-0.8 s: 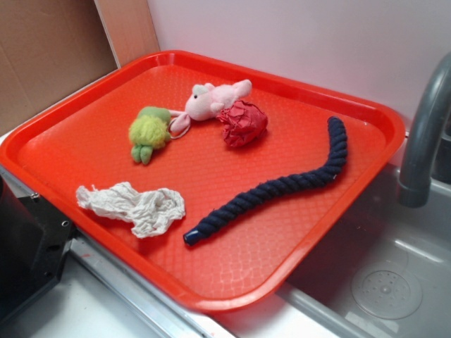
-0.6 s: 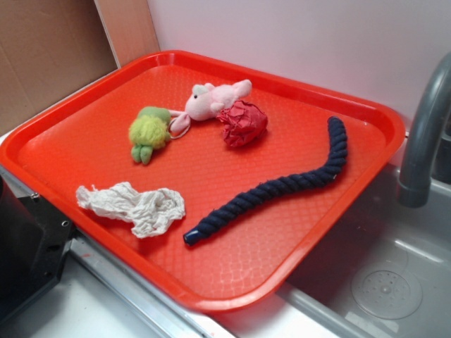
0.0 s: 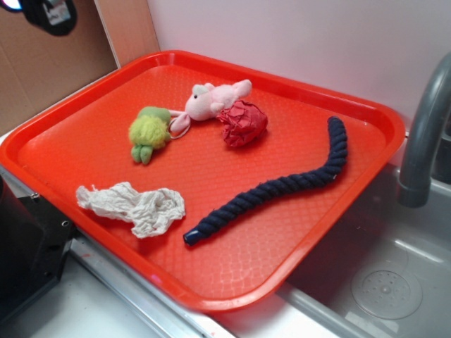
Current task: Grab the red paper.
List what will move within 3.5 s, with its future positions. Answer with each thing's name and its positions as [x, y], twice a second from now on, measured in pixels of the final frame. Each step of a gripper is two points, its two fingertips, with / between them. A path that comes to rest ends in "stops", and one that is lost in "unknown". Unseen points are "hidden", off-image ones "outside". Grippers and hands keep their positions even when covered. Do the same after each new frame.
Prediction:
crumpled red paper: [243, 124] [244, 124] [249, 123] [253, 121] [253, 123] [242, 116] [183, 70] [111, 46]
robot's right gripper: [25, 9]/[63, 25] [110, 53]/[147, 69] [181, 88]/[214, 103] [233, 111]/[260, 129] [247, 127]/[269, 147] [228, 126]/[245, 139] [172, 81]/[194, 90] [92, 64]/[116, 71]

